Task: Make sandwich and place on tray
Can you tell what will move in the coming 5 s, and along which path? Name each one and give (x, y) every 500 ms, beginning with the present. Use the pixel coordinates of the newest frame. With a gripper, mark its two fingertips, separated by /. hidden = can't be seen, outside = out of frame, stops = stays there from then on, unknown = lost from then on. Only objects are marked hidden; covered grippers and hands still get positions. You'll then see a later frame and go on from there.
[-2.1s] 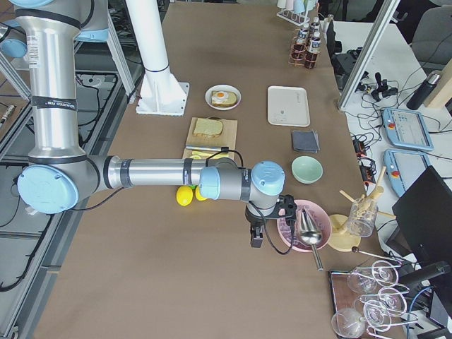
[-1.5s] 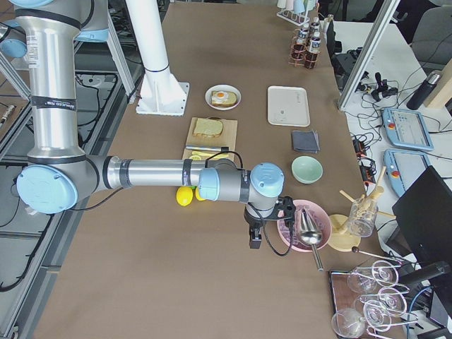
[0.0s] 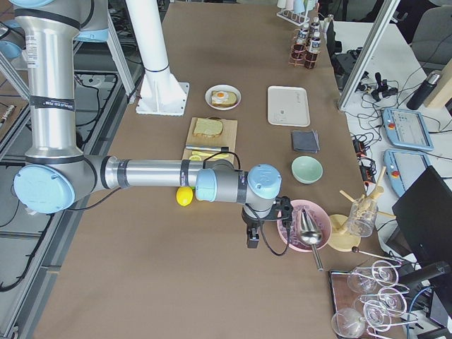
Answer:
robot's left gripper: outside outside outside outside outside outside outside outside outside/(264, 1) (277, 12)/(270, 18) (274, 25)/(269, 29)
robot's right gripper: (249, 218)/(250, 242) (250, 216)/(251, 241) (250, 215)/(251, 240) (251, 214)/(252, 239) (251, 215)/(251, 240) (251, 212)/(252, 237) (251, 210)/(252, 235) (251, 211)/(252, 236) (250, 214)/(250, 239) (256, 204)/(255, 229) (259, 172)/(258, 195)

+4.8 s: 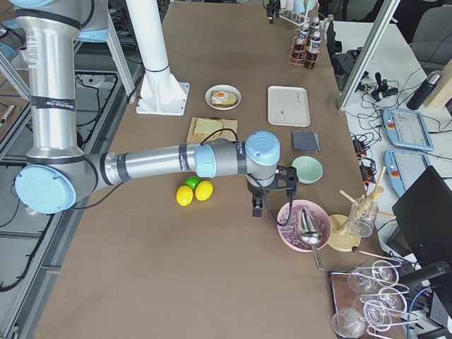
robot's left gripper: (275, 20)/(270, 25) (272, 31)/(266, 34) (270, 39)/(265, 42) (267, 41)/(265, 44) (263, 48)/(261, 51) (262, 49)/(260, 53) stops
robot's right gripper: (259, 184)/(257, 208) (260, 159)/(258, 181) (257, 140)/(256, 160) (247, 122)/(248, 140) (234, 113)/(233, 130) (219, 120)/(218, 137) (212, 122)/(211, 139) (210, 124)/(209, 139) (209, 126)/(207, 141) (209, 129)/(209, 137) (210, 132)/(210, 133)

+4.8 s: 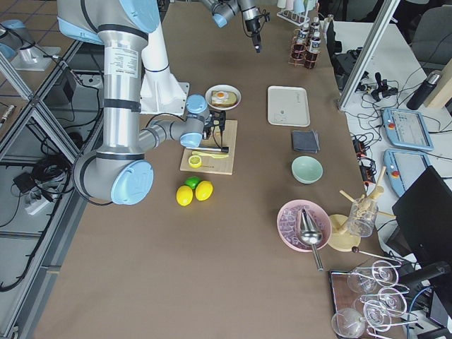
plain bread slice: (208, 128) hidden hidden hidden hidden hidden (222, 95) hidden hidden hidden hidden
robot's left gripper: (260, 50)/(258, 53) (260, 50)/(258, 53) (260, 50)/(258, 53) (259, 50)/(258, 53) (259, 49)/(258, 53) (259, 50)/(258, 53) (259, 50)/(258, 53) (259, 50)/(258, 53) (259, 50)/(258, 53) (259, 51)/(257, 54) (249, 64)/(248, 67)
robot's right gripper: (210, 132)/(209, 134) (211, 128)/(211, 129) (216, 117)/(216, 118) (224, 98)/(224, 99) (223, 95)/(223, 95) (225, 95)/(225, 96) (223, 97)/(223, 98) (222, 97)/(222, 98) (225, 92)/(222, 104) (229, 85)/(224, 100) (246, 90)/(240, 106)

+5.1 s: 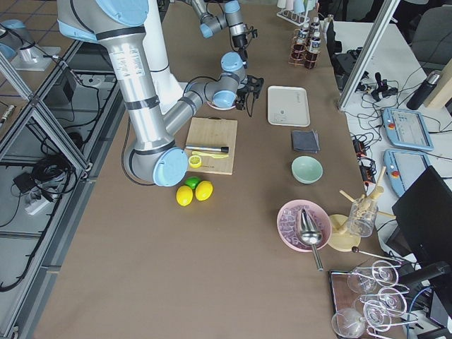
plain bread slice: hidden hidden (223, 92) (223, 92) (223, 92) (223, 92) (223, 92) (223, 92) (224, 92) (225, 92) (235, 89)
white round plate: (223, 97) (223, 97) (223, 97) (223, 97) (223, 97) (223, 97) (223, 97) (223, 97) (224, 97) (225, 97) (234, 94)
bread slice with fried egg: hidden hidden hidden (224, 98) (224, 98) (224, 98) (224, 98) (224, 98) (224, 98) (225, 97) (235, 94)
robot's left gripper: (247, 66)/(246, 69) (236, 75)/(234, 78) (233, 79)/(231, 82) (233, 83)/(232, 85) (230, 85)/(229, 87) (229, 86)/(228, 88) (228, 87)/(227, 88) (228, 88)/(227, 89) (228, 89)/(227, 89) (228, 88)/(228, 88) (233, 86)/(233, 86)
robot's right gripper: (248, 92)/(243, 108) (260, 118)/(257, 132) (262, 131)/(261, 146) (264, 134)/(264, 149) (266, 142)/(267, 159) (266, 145)/(268, 161) stops

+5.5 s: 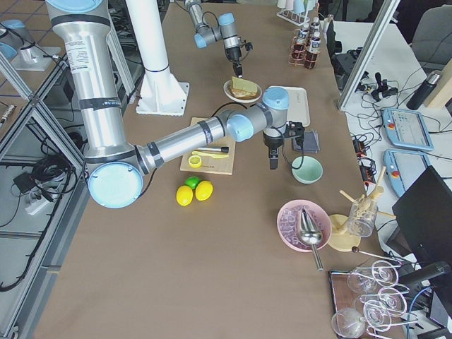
plain bread slice: (244, 85) (258, 84) (271, 83) (284, 84) (293, 88) (290, 94) (287, 98) stops
white round plate: (242, 90) (256, 89) (270, 88) (283, 89) (293, 92) (290, 98) (287, 101) stops
bread slice with fried egg: (244, 91) (257, 90) (271, 88) (283, 89) (292, 93) (289, 99) (287, 103) stops
robot's left gripper: (241, 83)/(241, 83) (247, 81)/(248, 81) (258, 81)/(259, 81) (274, 80)/(274, 80) (281, 84)/(281, 84) (277, 90)/(278, 90) (276, 92)/(276, 92) (277, 92)/(277, 92) (274, 91)/(279, 93) (276, 83)/(285, 84) (281, 70)/(287, 73)
robot's right gripper: (271, 151)/(273, 168) (273, 183)/(278, 202) (266, 212)/(271, 235) (261, 219)/(265, 244) (263, 218)/(267, 243) (264, 218)/(267, 243) (264, 218)/(268, 242) (265, 217)/(269, 241) stops

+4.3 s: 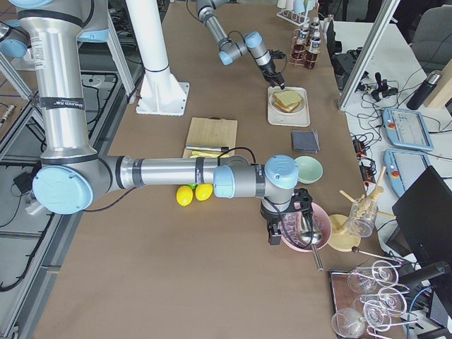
robot's left gripper: (275, 88)/(282, 90) (278, 77)/(286, 79) (282, 63)/(287, 66) (281, 42)/(282, 47) (282, 20)/(283, 24) (277, 7)/(277, 10) outside outside outside outside outside
robot's right gripper: (267, 216)/(271, 240) (267, 215)/(272, 240) (267, 215)/(271, 240) (266, 215)/(270, 240) (265, 214)/(269, 239) (263, 215)/(267, 240) (262, 216)/(266, 241) (262, 218)/(264, 243) (255, 227)/(256, 252) (251, 225)/(251, 252) (261, 205)/(260, 229)

